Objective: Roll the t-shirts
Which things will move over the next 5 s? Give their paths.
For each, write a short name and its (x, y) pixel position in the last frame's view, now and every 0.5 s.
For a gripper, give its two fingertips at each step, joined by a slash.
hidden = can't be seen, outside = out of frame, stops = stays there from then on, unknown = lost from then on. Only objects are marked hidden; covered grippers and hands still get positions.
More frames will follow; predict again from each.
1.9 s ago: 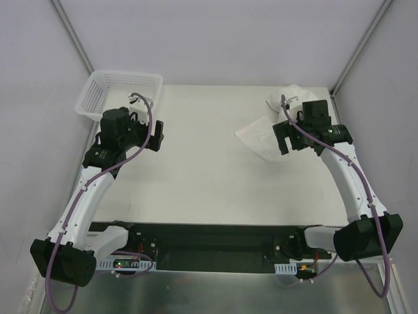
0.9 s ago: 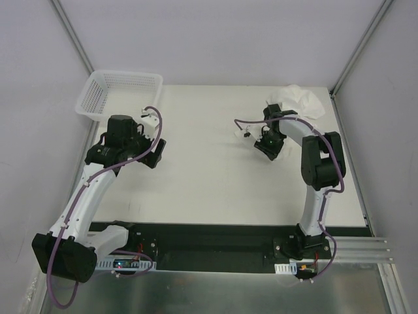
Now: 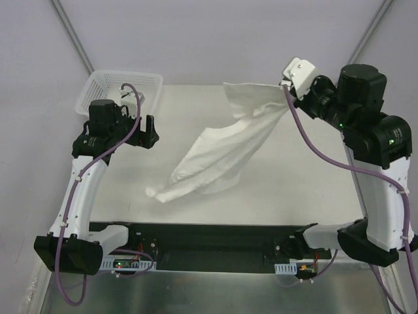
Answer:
white t-shirt with robot print: (223, 147) (253, 197) (254, 196) (252, 192) (245, 139) (226, 152) (237, 169) stops
robot's left gripper: (138, 130)/(158, 136) (159, 144)/(176, 152) (186, 172)/(196, 180) (202, 182)/(202, 183) (171, 93)/(172, 93) (162, 136)/(163, 136) (167, 132)/(173, 135) (164, 146)/(177, 153) (164, 155)/(177, 161) stops
robot's right gripper: (297, 90)/(297, 90) (316, 160)/(316, 160) (312, 156)/(312, 156) (308, 159)/(308, 159) (321, 89)/(321, 89) (314, 141)/(314, 141) (299, 162)/(306, 158) (295, 149)/(308, 145) (293, 148)/(302, 146) (287, 156)/(294, 154) (293, 152)/(293, 152)

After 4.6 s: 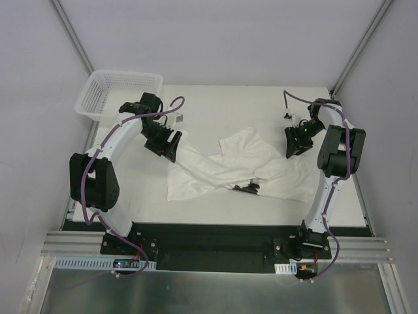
white t-shirt with robot print: (237, 169) (237, 168) (237, 167) (241, 170) (241, 168) (238, 158) (236, 148) (235, 143) stops
robot's left gripper: (162, 155)/(175, 161) (163, 151)/(176, 157) (167, 138)/(179, 145) (166, 148)/(178, 154) (162, 153)/(175, 160) (161, 153)/(173, 160) (161, 139)/(174, 148) (159, 144)/(172, 152) (157, 149)/(169, 157) (154, 152)/(166, 160) (153, 152)/(165, 160)
robot's right gripper: (287, 157)/(294, 156) (296, 144)/(296, 144) (297, 208)/(299, 200) (279, 183)/(282, 174) (265, 196)/(266, 193) (267, 160)/(267, 160) (268, 129)/(275, 124) (272, 167)/(279, 153) (281, 169)/(280, 159) (281, 171)/(278, 162) (277, 172)/(275, 165)

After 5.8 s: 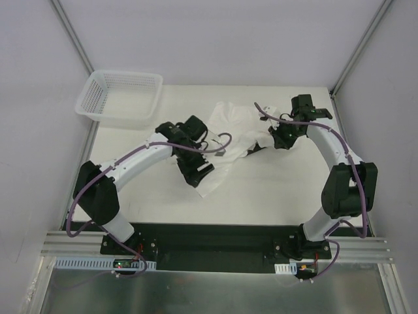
white t-shirt with robot print: (233, 141) (233, 141) (232, 140) (228, 131) (233, 113) (244, 104) (242, 130) (233, 165) (241, 182) (246, 164) (248, 154)
robot's left gripper: (189, 172)/(196, 185) (208, 186)/(212, 198) (203, 190)/(206, 199) (194, 172)/(195, 173) (155, 68)/(156, 68) (130, 49)/(131, 50) (80, 44)/(82, 45) (120, 45)/(122, 46) (191, 103)/(192, 104) (191, 93)/(192, 94) (189, 94)/(190, 94)
robot's right gripper: (276, 147)/(276, 147) (279, 147)/(279, 147) (281, 142)/(281, 142) (292, 128)/(292, 128) (349, 62)/(349, 62) (391, 51)/(391, 51) outside (398, 73)/(398, 73) (318, 112)/(318, 112) (309, 99)/(309, 99) (303, 96)/(303, 96)

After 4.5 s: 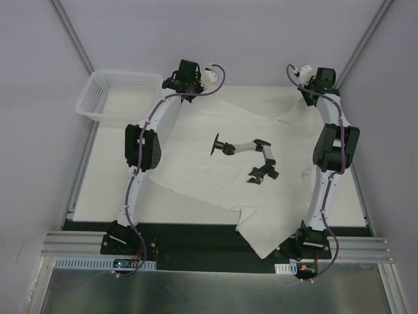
white t-shirt with robot print: (246, 164) (248, 154) (248, 156) (248, 159) (248, 162) (248, 165) (248, 167) (247, 169) stops
robot's left gripper: (191, 93)/(192, 94) (189, 94)/(190, 94) (185, 95)/(186, 95) (184, 96)/(184, 97) (180, 108)/(180, 109) (178, 114)/(178, 115) (174, 115)/(174, 116) (170, 123)/(169, 124) (164, 138)/(163, 146) (168, 106)/(171, 113) (172, 122)/(175, 125)
robot's right gripper: (309, 99)/(309, 99) (303, 96)/(303, 96) (311, 101)/(311, 101) (312, 117)/(312, 117) (312, 123)/(312, 123) (315, 133)/(315, 133) (307, 148)/(308, 148) (303, 156)/(303, 156) (292, 172)/(299, 170) (299, 141)/(307, 140) (308, 138)/(316, 138)

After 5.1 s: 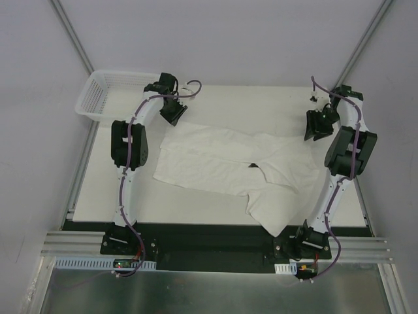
white t-shirt with robot print: (246, 172) (246, 171) (247, 164) (248, 163) (249, 162) (249, 162) (248, 161) (247, 158) (246, 153) stops
robot's left gripper: (172, 121)/(176, 125) (171, 125)/(175, 128) (168, 123)/(172, 124) (169, 121)/(169, 121) (169, 122)/(169, 122) (172, 109)/(173, 109) (178, 123)/(179, 123) (175, 119)/(175, 120) (175, 110)/(179, 112) (179, 123)/(180, 124) (173, 137)/(174, 137)
robot's right gripper: (306, 139)/(314, 139) (302, 138)/(312, 139) (307, 130)/(316, 132) (310, 129)/(315, 129) (310, 128)/(320, 129) (317, 118)/(321, 119) (306, 130)/(307, 130) (306, 127)/(307, 127) (298, 119)/(306, 118) (295, 129)/(299, 127) (267, 153)/(271, 150)

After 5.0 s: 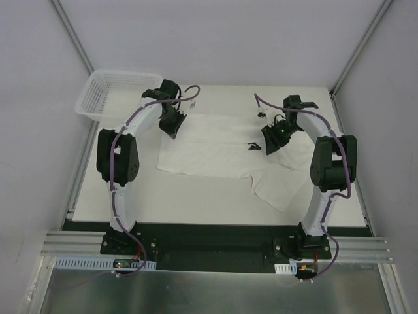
robot's left gripper: (174, 137)/(174, 138) (168, 134)/(169, 135) (168, 132)/(168, 133) (168, 132)/(168, 132) (167, 132)/(168, 132) (167, 131)/(168, 132) (167, 132)/(168, 132) (168, 132)/(168, 133) (168, 132)/(168, 133) (168, 132)/(169, 132) (169, 129)/(170, 129)
robot's right gripper: (267, 153)/(271, 150) (261, 156)/(266, 151) (266, 156)/(268, 153) (265, 151)/(265, 151) (263, 160)/(266, 158) (256, 157)/(258, 154) (260, 159)/(262, 155) (261, 160)/(263, 157) (261, 157)/(261, 157) (253, 152)/(253, 152) (258, 149)/(261, 148)

